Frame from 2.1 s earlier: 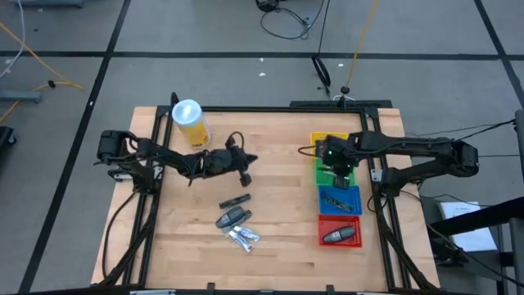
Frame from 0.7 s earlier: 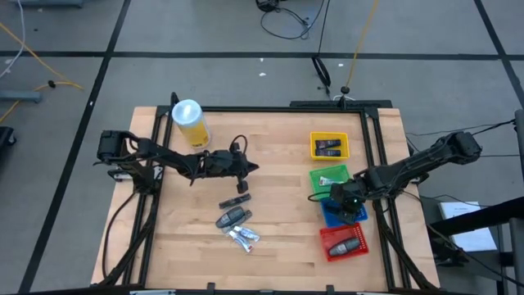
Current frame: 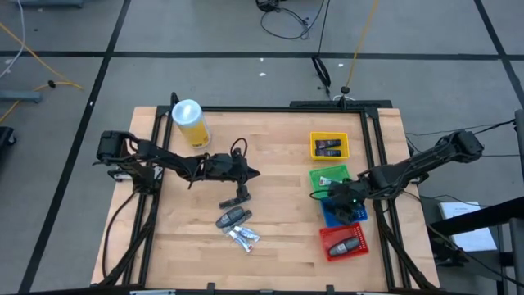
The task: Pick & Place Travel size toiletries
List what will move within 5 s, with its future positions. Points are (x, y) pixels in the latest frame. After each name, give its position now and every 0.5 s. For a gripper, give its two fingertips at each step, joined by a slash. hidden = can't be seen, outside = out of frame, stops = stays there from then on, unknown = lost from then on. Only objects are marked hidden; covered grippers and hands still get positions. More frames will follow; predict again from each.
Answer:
dark gray bottle: (230, 217) (230, 217) (230, 217) (230, 217) (230, 217) (230, 217) (230, 217) (230, 217) (237, 218) (239, 218) (242, 218)
green plastic basket: (331, 181) (330, 180) (327, 170) stops
blue plastic basket: (344, 209) (343, 209) (335, 198) stops
flat dark packet: (341, 212) (339, 211) (332, 200) (332, 200) hidden hidden (332, 200) stops
small toothpaste tube: (332, 182) (332, 182) (328, 171) stops
robot's left gripper: (260, 173)/(260, 174) (260, 171)/(260, 172) (259, 170)/(260, 171) (252, 183)/(252, 184) (227, 193)/(227, 194) (218, 197)/(218, 198) (205, 215)/(205, 216) (222, 212)/(222, 213) (238, 211)/(238, 212) (232, 210)/(232, 211) (225, 219)/(225, 219)
robot's right gripper: (332, 214)/(334, 207) (327, 208)/(327, 204) (322, 189)/(322, 188) (298, 190)/(298, 190) (272, 216)/(272, 216) (255, 222)/(254, 215) (250, 217)/(250, 201) (247, 218)/(246, 200) (249, 217)/(247, 199) (249, 224)/(248, 206) (242, 225)/(241, 210)

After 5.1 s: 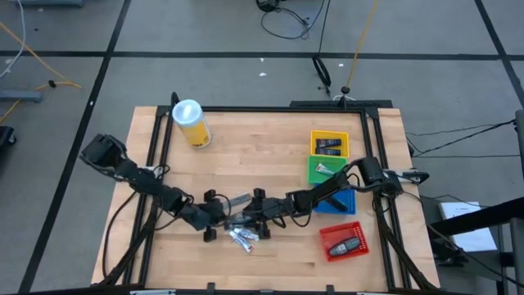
dark gray bottle: (243, 218) (271, 208) (310, 217) (334, 230) (342, 236) stops
robot's left gripper: (228, 219)/(228, 220) (229, 209)/(229, 210) (234, 202)/(235, 203) (239, 200)/(239, 201) (239, 200)/(239, 201) (239, 199)/(239, 200) (239, 199)/(239, 200) (239, 202)/(239, 203) (238, 202)/(239, 203) (232, 218)/(232, 219) (222, 227)/(222, 228)
robot's right gripper: (242, 224)/(242, 211) (251, 216)/(251, 204) (319, 226)/(319, 214) (343, 249)/(345, 238) (343, 245)/(345, 233) (344, 243)/(347, 233) (342, 243)/(346, 231) (332, 241)/(334, 229) (304, 238)/(302, 223) (261, 234)/(259, 219) (253, 223)/(253, 209)

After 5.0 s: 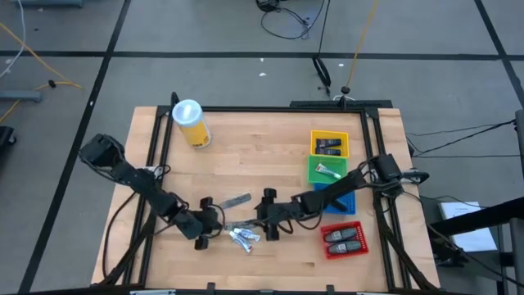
flat dark packet: (241, 225) (249, 218) (256, 211) (257, 211) (257, 210) (257, 209) (259, 209) (262, 214) (288, 208) (313, 203) (333, 199)
robot's left gripper: (222, 227)/(222, 228) (235, 221)/(235, 222) (240, 212)/(240, 213) (240, 212)/(240, 213) (242, 211)/(242, 212) (242, 212)/(242, 213) (244, 213)/(244, 214) (235, 205)/(235, 206) stops
robot's right gripper: (253, 223)/(253, 209) (261, 211)/(262, 198) (267, 209)/(269, 195) (274, 219)/(275, 206) (269, 216)/(270, 203) (269, 213)/(269, 205) (270, 213)/(270, 206) (273, 216)/(273, 209) (331, 205)/(332, 200) (347, 203)/(350, 197) (345, 201)/(350, 194)

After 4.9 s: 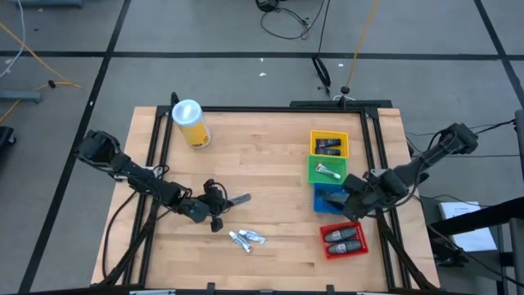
flat dark packet: (235, 201) (235, 201) (235, 201) (235, 201) (235, 201) (236, 198) (242, 197) (256, 199) (280, 199) (306, 197) (332, 196)
robot's left gripper: (234, 204)/(234, 205) (234, 204)/(234, 205) (236, 203)/(236, 204) (216, 195)/(216, 196) (222, 199)/(222, 200) (225, 195)/(225, 195) (220, 191)/(221, 192) stops
robot's right gripper: (346, 202)/(350, 196) (328, 201)/(333, 191) (274, 216)/(273, 204) (250, 206)/(250, 193) (244, 203)/(244, 191) (248, 198)/(248, 194) (249, 199)/(249, 198) (260, 200)/(260, 200) (322, 203)/(322, 203) (344, 197)/(344, 197) (342, 196)/(344, 193)

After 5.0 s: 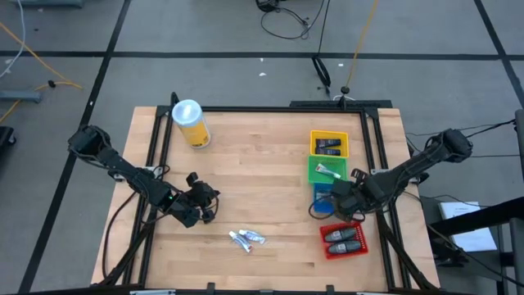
small toothpaste tube: (252, 236) (252, 236) (252, 236) (254, 231) (266, 204) (301, 170) (326, 170) (324, 173) stops
robot's left gripper: (220, 192)/(221, 193) (224, 194)/(224, 195) (224, 194)/(225, 195) (224, 194)/(225, 195) (226, 187)/(227, 188) (229, 162)/(230, 163) (228, 146)/(228, 146) (239, 170)/(240, 171) (237, 205)/(233, 214) (238, 227)/(233, 239) (241, 234)/(239, 239)
robot's right gripper: (342, 196)/(344, 193) (320, 208)/(322, 199) (270, 232)/(268, 222) (258, 243)/(255, 230) (259, 224)/(259, 223) (308, 175)/(308, 174) (334, 172)/(334, 172) (329, 173)/(330, 171) (319, 171)/(323, 163) (286, 199)/(286, 191) (280, 224)/(280, 217)

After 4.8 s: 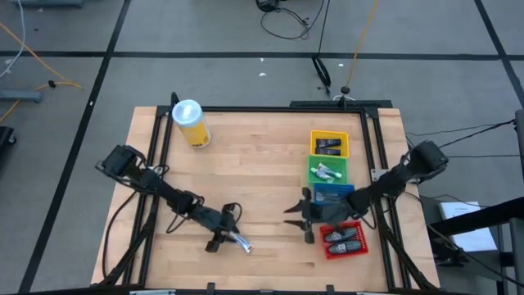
small toothpaste tube: (241, 242) (259, 222) (262, 218) (264, 217) (288, 202) (319, 175) (323, 171) stops
robot's left gripper: (238, 234)/(235, 243) (255, 221)/(255, 223) (259, 217)/(259, 220) (261, 213)/(261, 216) (260, 207)/(258, 220) (258, 211)/(256, 224) (258, 212)/(257, 223) (238, 188)/(238, 195) (211, 168)/(211, 171) (206, 163)/(207, 163) (203, 172)/(203, 172)
robot's right gripper: (283, 221)/(283, 213) (272, 233)/(271, 227) (270, 228)/(269, 215) (267, 222)/(267, 216) (298, 202)/(298, 202) (329, 176)/(329, 175) (327, 171)/(329, 167) (308, 165)/(309, 160) (315, 178)/(315, 178) (328, 184)/(328, 184) (328, 185)/(328, 185)

